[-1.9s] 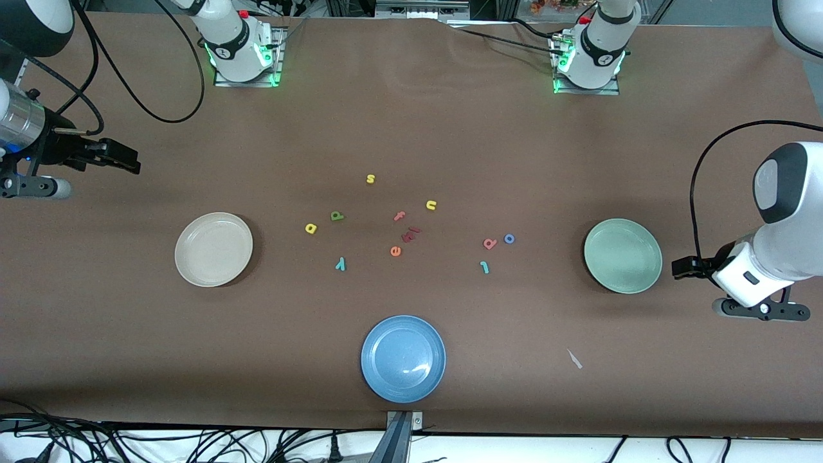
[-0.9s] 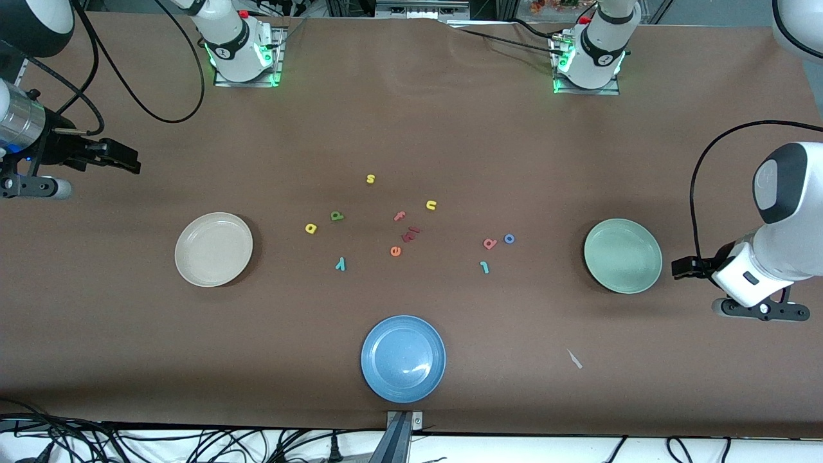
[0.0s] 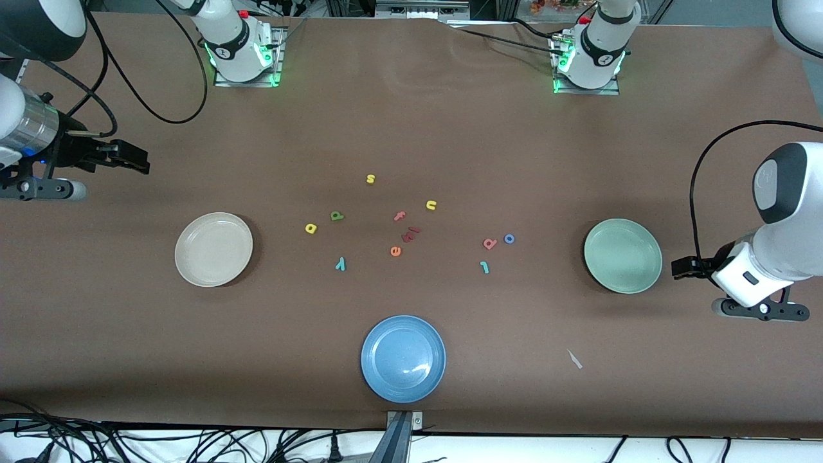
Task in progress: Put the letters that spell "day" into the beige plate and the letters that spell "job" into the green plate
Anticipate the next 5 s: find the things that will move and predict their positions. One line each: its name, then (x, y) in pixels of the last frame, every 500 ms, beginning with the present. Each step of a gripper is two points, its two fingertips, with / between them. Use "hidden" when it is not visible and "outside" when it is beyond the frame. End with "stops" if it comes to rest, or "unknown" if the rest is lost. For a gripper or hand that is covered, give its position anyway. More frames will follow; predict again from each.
robot's left gripper: (678, 274)/(725, 277) (678, 274)/(725, 277) (678, 274)/(725, 277) (677, 274)/(724, 277) (677, 274)/(724, 277) (677, 274)/(724, 277) (677, 273)/(724, 277) (660, 274)/(705, 275) (575, 272)/(613, 260) (522, 265)/(551, 247) (507, 248)/(533, 230)
robot's right gripper: (97, 168)/(146, 169) (101, 168)/(150, 169) (107, 169)/(156, 170) (116, 173)/(164, 172) (145, 185)/(191, 185) (189, 193)/(230, 195) (226, 193)/(266, 197) (255, 195)/(293, 200) (275, 205)/(311, 210) (290, 211)/(323, 215) (294, 220)/(324, 225)

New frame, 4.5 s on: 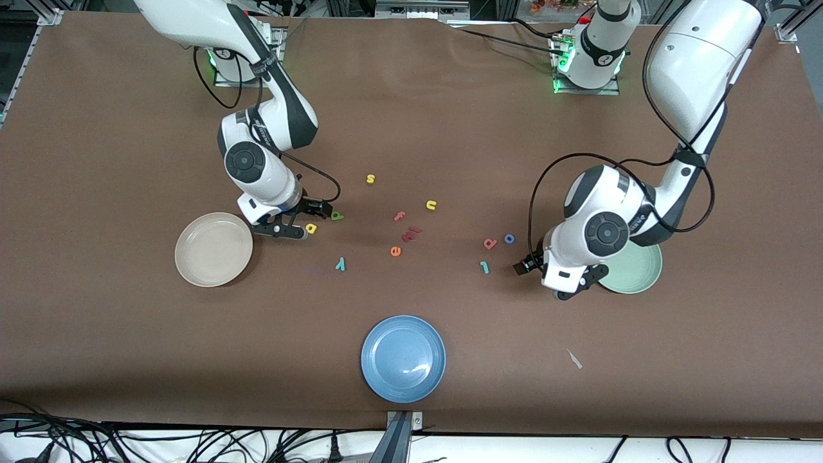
yellow letter d: (310, 228) (310, 228) (310, 228) hidden hidden hidden hidden (213, 242) hidden (213, 242) (213, 242)
robot's left gripper: (520, 264)/(548, 246) (506, 247)/(532, 230) (503, 248)/(524, 231) (501, 247)/(521, 230) (499, 248)/(517, 231) (499, 246)/(511, 235) (506, 241)/(513, 236) (584, 255)/(593, 250) (636, 253)/(645, 250) (640, 255)/(650, 252) (602, 270)/(635, 259)
robot's right gripper: (291, 212)/(323, 216) (294, 221)/(324, 225) (299, 226)/(322, 229) (305, 228)/(317, 230) (306, 230)/(316, 231) (262, 242)/(272, 242) (206, 243)/(217, 242) (208, 242)/(236, 242) (263, 228)/(295, 235) (298, 224)/(330, 232) (311, 240)/(344, 244)

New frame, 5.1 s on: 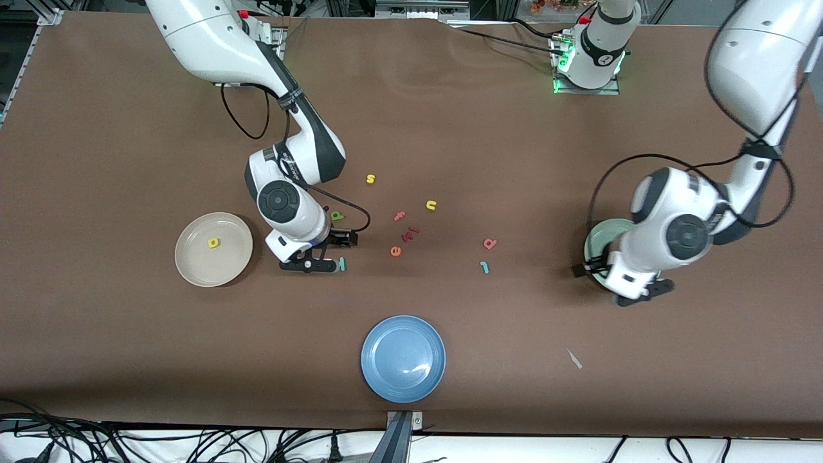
teal letter y: (341, 264) (341, 264) (341, 264) (341, 264) (341, 264) (341, 264) (341, 265) (341, 267) (323, 267) (289, 266) (255, 263)
teal letter j: (485, 268) hidden hidden hidden hidden hidden hidden hidden hidden hidden (616, 257)
robot's left gripper: (574, 269)/(608, 257) (501, 260)/(532, 247) (473, 269)/(502, 259) (476, 269)/(498, 262) (477, 267)/(492, 262) (485, 270)/(488, 268) (546, 273)/(549, 272) (623, 258)/(626, 257) (617, 255)/(629, 254) (586, 258)/(622, 256) (490, 245)/(525, 245)
robot's right gripper: (314, 243)/(348, 244) (318, 249)/(350, 247) (325, 259)/(352, 256) (329, 261)/(349, 260) (332, 262)/(347, 261) (335, 263)/(345, 262) (338, 263)/(344, 263) (338, 263)/(343, 263) (335, 262)/(340, 262) (303, 265)/(308, 265) (251, 254)/(256, 254)

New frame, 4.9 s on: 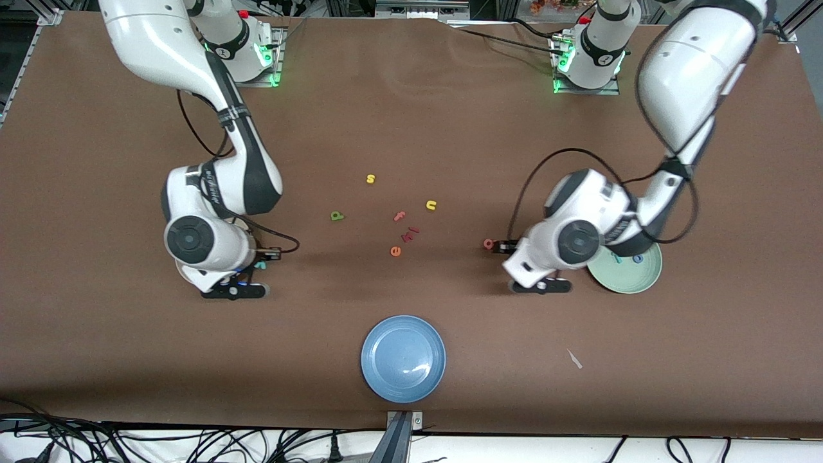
teal letter y: (261, 265) (223, 252) (217, 243) (226, 244) hidden hidden hidden (226, 244) stops
red letter b: (489, 243) hidden hidden hidden hidden hidden hidden hidden hidden (604, 242) (604, 242)
robot's left gripper: (502, 247)/(538, 247) (479, 237)/(510, 239) (473, 238)/(502, 240) (477, 240)/(501, 242) (481, 242)/(494, 242) (493, 248)/(505, 248) (585, 241)/(598, 241) (612, 236)/(626, 235) (617, 252)/(653, 250) (674, 266)/(719, 260) (704, 273)/(753, 268)
robot's right gripper: (259, 257)/(264, 257) (211, 241)/(216, 241) (215, 237)/(220, 236) (218, 231)/(246, 230) (265, 221)/(298, 224) (300, 213)/(333, 216) (315, 215)/(347, 217) (321, 216)/(349, 217) (325, 217)/(345, 217) (327, 217)/(344, 218) (333, 217)/(346, 217)

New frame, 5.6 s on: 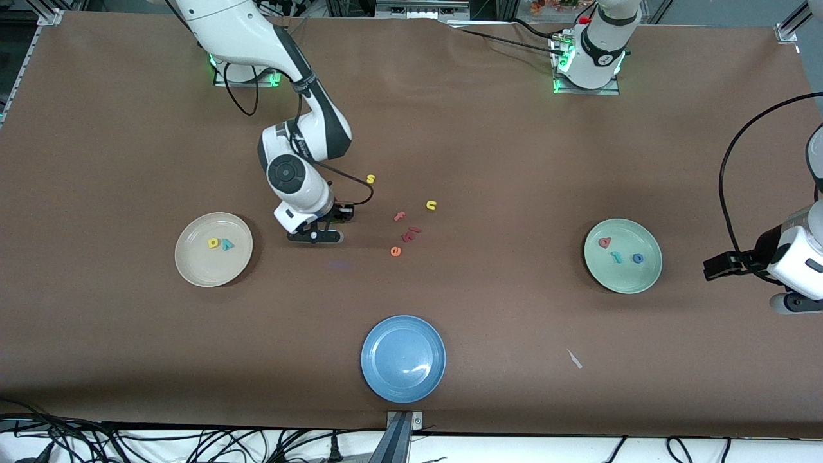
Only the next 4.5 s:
robot's left gripper: (708, 274)/(759, 270) (701, 280)/(750, 277) (676, 277)/(725, 277) (676, 258)/(724, 262) (685, 256)/(735, 260) stops
robot's right gripper: (328, 220)/(341, 220) (272, 229)/(286, 228) (213, 237)/(227, 235) (191, 240)/(224, 236) (188, 235)/(224, 230) (189, 234)/(226, 228) (181, 226)/(219, 217) (142, 190)/(184, 182) (110, 162)/(155, 155) (95, 152)/(142, 147)

